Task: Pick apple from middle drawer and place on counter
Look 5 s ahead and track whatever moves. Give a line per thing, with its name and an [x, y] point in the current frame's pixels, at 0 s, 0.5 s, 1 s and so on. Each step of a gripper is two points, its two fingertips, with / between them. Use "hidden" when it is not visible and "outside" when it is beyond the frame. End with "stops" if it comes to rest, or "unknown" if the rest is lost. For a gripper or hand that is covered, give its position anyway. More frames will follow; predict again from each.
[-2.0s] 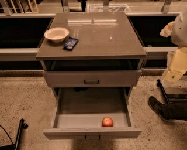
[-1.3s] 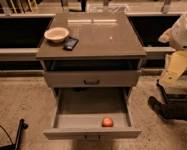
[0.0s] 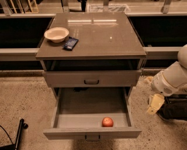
robot gripper with yellow fingers: [148, 113]/[145, 80] [138, 113]/[139, 86] [127, 114]/[136, 97] [121, 112]/[135, 103] [120, 112]/[135, 103] [112, 113]/[130, 107] [103, 114]/[124, 111] [103, 114]/[124, 113] [102, 114]/[125, 121] [101, 118]/[124, 124] [96, 120]/[121, 123]

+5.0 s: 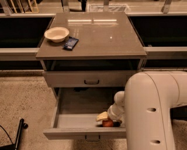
red apple: [108, 123] [107, 123] [105, 122] [106, 114] [113, 97] [119, 80] [122, 63] [121, 61] [120, 53] [119, 42] [112, 35]
robot gripper with yellow fingers: [96, 120]/[121, 123] [98, 123]/[115, 124] [98, 122]/[110, 123] [100, 114]/[109, 115] [106, 98]/[114, 97] [112, 82]/[118, 78] [114, 67]/[119, 60] [114, 65]/[119, 59] [112, 58]/[118, 50] [111, 48]/[117, 37] [105, 41]/[111, 31]

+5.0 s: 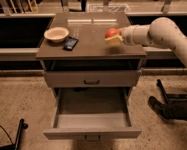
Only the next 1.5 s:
red apple: [112, 35] [106, 35] [105, 33] [102, 35]
robot gripper with yellow fingers: [105, 41]/[111, 31] [100, 39]/[106, 31] [99, 37]/[104, 30] [97, 41]/[104, 31]

